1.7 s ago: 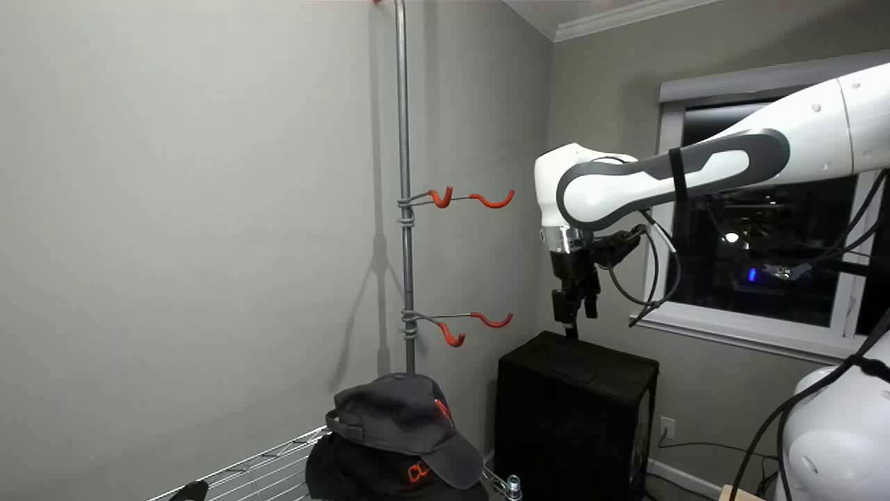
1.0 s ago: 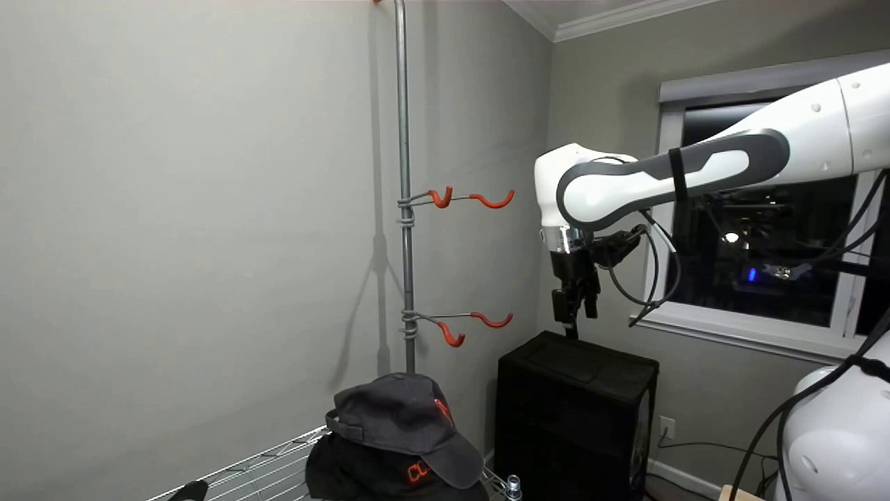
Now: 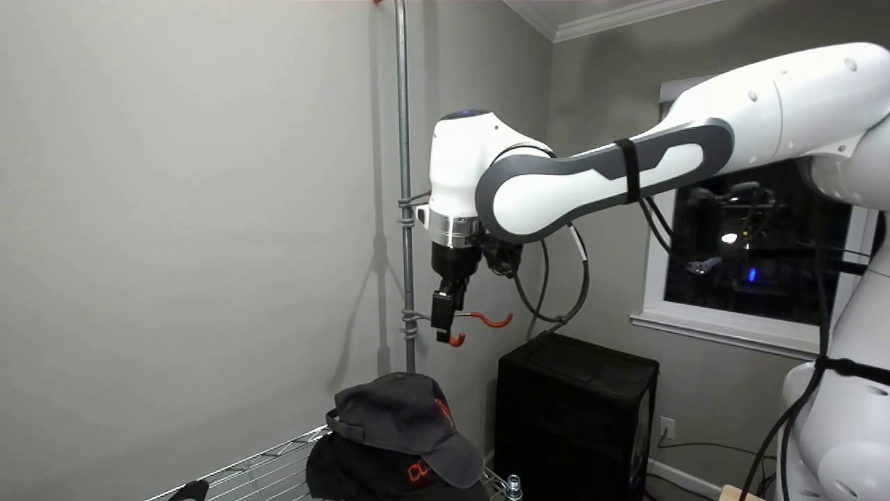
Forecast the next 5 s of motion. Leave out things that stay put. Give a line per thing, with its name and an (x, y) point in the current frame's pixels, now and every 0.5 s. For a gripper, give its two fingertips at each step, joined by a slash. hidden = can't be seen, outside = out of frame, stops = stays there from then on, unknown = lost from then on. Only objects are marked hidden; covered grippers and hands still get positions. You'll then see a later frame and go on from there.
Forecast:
gray baseball cap: (405, 424) (405, 424) (405, 424) (405, 426) (407, 423) (417, 373) (449, 328) (495, 323) (545, 327) (590, 329) (579, 322)
gripper: (459, 308)/(445, 337) (410, 340)/(394, 370) (404, 366)/(389, 397) (409, 381)/(399, 404) (411, 395)/(408, 402) (431, 344)/(430, 345) (454, 300)/(453, 301) (536, 289)/(535, 291) (611, 299)/(610, 300) (601, 306)/(600, 307) (587, 297)/(586, 298)

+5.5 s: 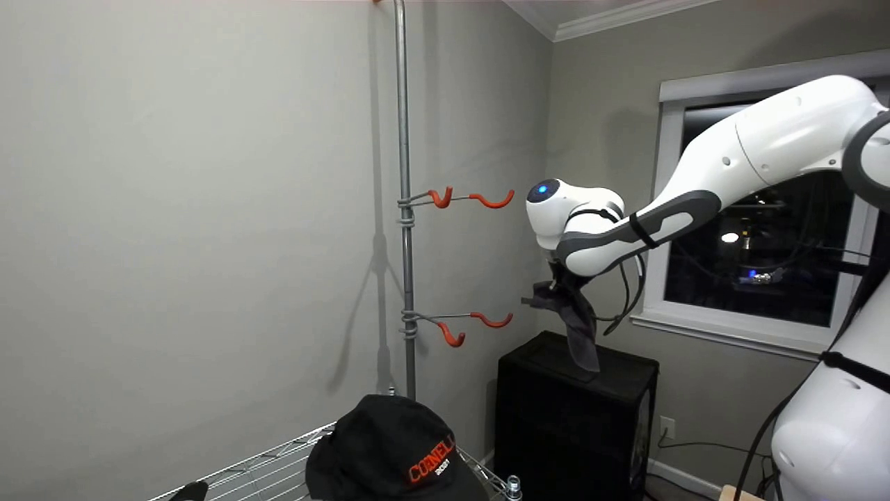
gray baseball cap: (569, 316) (551, 306) (537, 292) (529, 285) (515, 302) (504, 320) (496, 347) (502, 348) stops
gripper: (578, 295)/(577, 295) (558, 287)/(557, 288) (546, 270)/(545, 271) (542, 261)/(541, 262) (521, 286)/(521, 287) (519, 293)/(518, 294) (523, 289)/(516, 299) (524, 282)/(510, 304) (525, 283)/(507, 308) (531, 292)/(514, 318) (496, 298)/(481, 327)

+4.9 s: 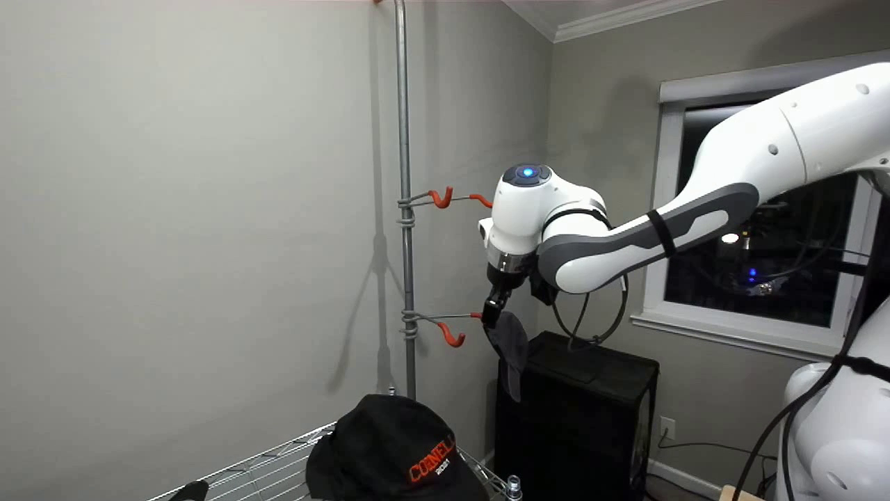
black cap with red Cornell lettering: (398, 454) (398, 454) (398, 454) (398, 454) (398, 454) (398, 454) (398, 442) (399, 398) (419, 344) (460, 326) (471, 327)
gripper: (506, 295)/(491, 324) (468, 309)/(454, 340) (422, 339)/(407, 376) (409, 368)/(395, 407) (408, 393)/(399, 421) (407, 408)/(404, 416) (406, 409)/(405, 411) (407, 355)/(406, 356) (427, 291)/(427, 293) (468, 278)/(468, 279) (495, 285)/(494, 286)

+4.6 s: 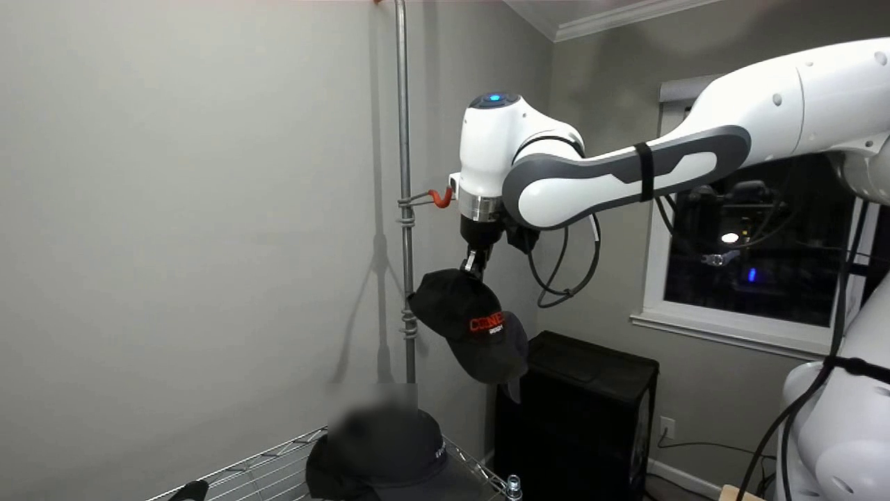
black cap with red Cornell lettering: (469, 323) (472, 327) (475, 332) (467, 343) (457, 355) (447, 367) (451, 375) (455, 383) stops
gripper: (477, 281)/(476, 282) (493, 285)/(492, 286) (487, 297)/(487, 298) (482, 315)/(481, 316) (481, 329)/(481, 330) (485, 326)/(479, 338) (490, 315)/(477, 338) (471, 301)/(461, 329) (450, 312)/(445, 347) (420, 345)/(416, 387) (407, 392)/(403, 437)

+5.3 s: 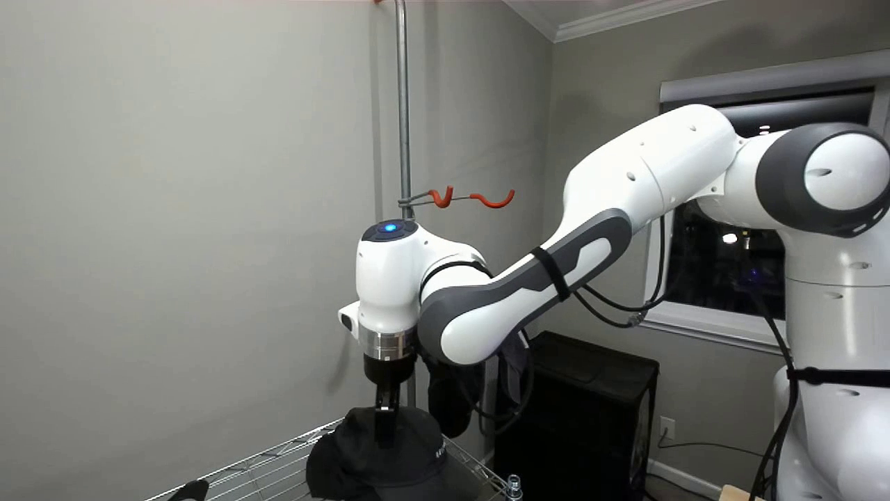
dark cap with small white logo: (402, 458) (401, 460) (399, 456) (401, 437) (414, 398) (438, 352) (471, 306) (498, 269) (510, 231) (517, 200) (523, 186)
gripper: (393, 397)/(387, 441) (389, 414)/(382, 452) (384, 426)/(380, 444) (383, 418)/(382, 419) (394, 371)/(394, 372) (415, 323)/(414, 324) (452, 276)/(451, 278) (479, 241)/(478, 242) (497, 202)/(496, 203) (516, 169)/(516, 170) (523, 165)/(523, 166)

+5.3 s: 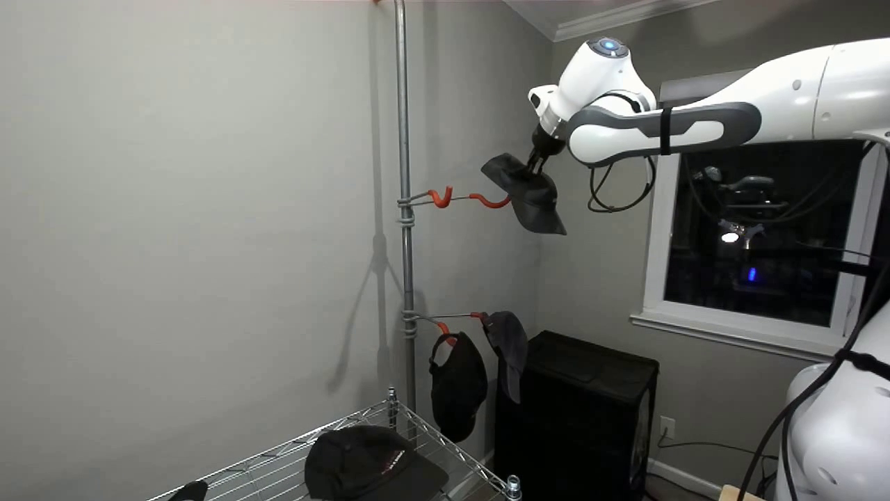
dark cap with small white logo: (526, 193) (524, 221) (516, 236) (509, 236) stops
gripper: (526, 178)/(526, 179) (525, 207)/(525, 208) (525, 206)/(525, 213) (533, 194)/(532, 213) (537, 204)/(539, 228) (518, 236)/(527, 264) (498, 264)/(505, 298) (465, 306)/(471, 347) (433, 359)/(431, 396) (421, 398)/(418, 435) (418, 407)/(411, 442)

